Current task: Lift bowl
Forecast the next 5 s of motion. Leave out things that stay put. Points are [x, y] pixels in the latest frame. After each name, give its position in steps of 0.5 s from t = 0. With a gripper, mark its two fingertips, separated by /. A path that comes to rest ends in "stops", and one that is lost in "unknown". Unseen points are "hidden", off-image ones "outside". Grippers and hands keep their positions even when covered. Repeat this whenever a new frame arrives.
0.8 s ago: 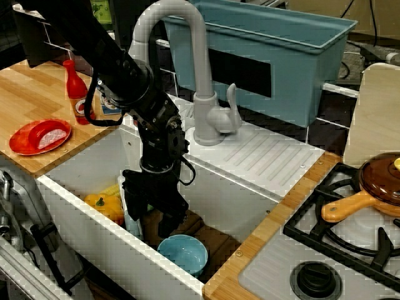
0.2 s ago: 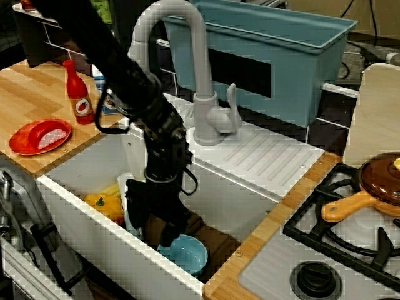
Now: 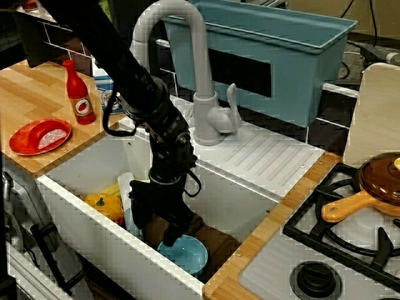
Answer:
blue bowl: [182, 257] [182, 257] [182, 257] [183, 256] [183, 255] [184, 254] [184, 254] [184, 253] [182, 253] [174, 234] [165, 225]
black gripper: [140, 227]/[168, 244] [143, 230]/[170, 246] [144, 234]/[173, 248] [146, 235]/[177, 246] [147, 237]/[179, 247] [147, 242]/[177, 252] [150, 246]/[171, 254] [157, 249]/[165, 253] [157, 252]/[163, 254] [145, 227]/[153, 231] [134, 219]/[142, 223]

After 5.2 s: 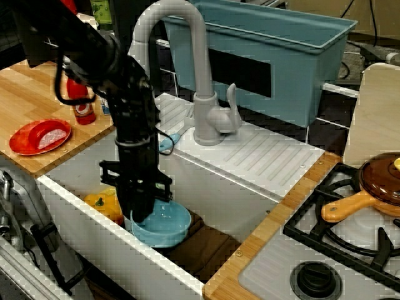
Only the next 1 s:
blue bowl: [161, 223] [184, 217] [195, 176]
black gripper: [129, 217]/[138, 222] [150, 208]/[160, 213] [156, 167]/[169, 171]

